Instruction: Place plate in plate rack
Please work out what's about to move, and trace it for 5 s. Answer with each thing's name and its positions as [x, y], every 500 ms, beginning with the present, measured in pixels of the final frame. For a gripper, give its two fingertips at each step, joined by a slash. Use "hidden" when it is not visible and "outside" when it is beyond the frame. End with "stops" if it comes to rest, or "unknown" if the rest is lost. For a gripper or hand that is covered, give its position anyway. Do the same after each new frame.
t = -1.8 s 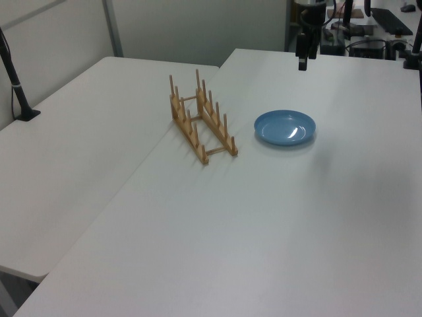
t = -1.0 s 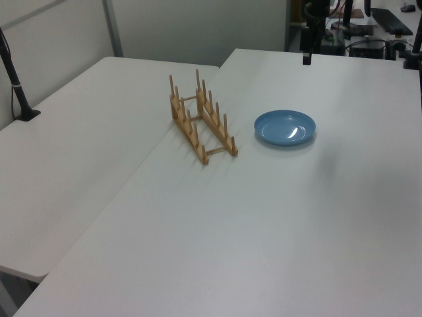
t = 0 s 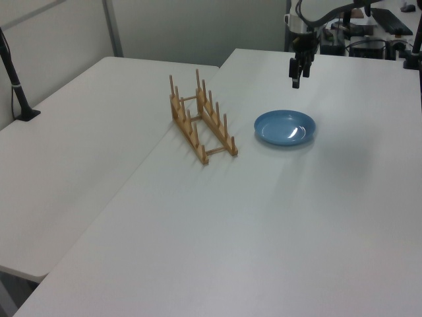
blue plate: [285, 127] [285, 127] [285, 127] [281, 127] [279, 126] [272, 113] [249, 83] [228, 57] [210, 38] [200, 39] [196, 54]
gripper: [306, 78]/[297, 88] [298, 98]/[289, 108] [293, 109]/[288, 116] [292, 113]/[289, 116] [290, 112]/[289, 113] [285, 96]/[284, 97] [266, 66]/[266, 66] [243, 38]/[243, 38] [229, 19]/[229, 19] [218, 18]/[218, 19] [212, 34]/[211, 35]

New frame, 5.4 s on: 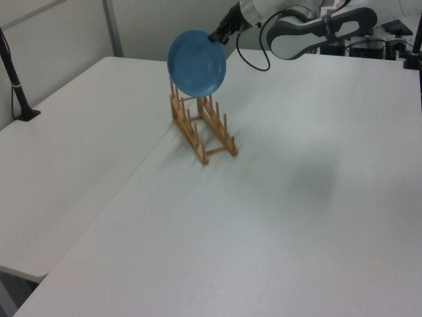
blue plate: [196, 63] [196, 72] [199, 76] [200, 77] [200, 76] [200, 64] [200, 54] [200, 52] [196, 59] [192, 70] [191, 78]
gripper: [211, 38]/[211, 39] [209, 45]/[209, 46] [208, 47]/[208, 48] [208, 47]/[208, 48] [208, 46]/[208, 47] [208, 35]/[208, 37] [211, 25]/[211, 27] [210, 20]/[210, 21] [205, 32]/[205, 33] [200, 40]/[200, 41] [198, 45]/[197, 48]

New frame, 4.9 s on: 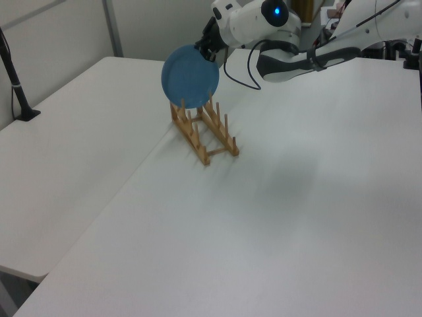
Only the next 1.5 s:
blue plate: [190, 77] [196, 85] [192, 87] [192, 87]
gripper: [198, 46]/[197, 48] [197, 46]/[193, 63] [185, 72]/[177, 85] [227, 84]/[208, 95]

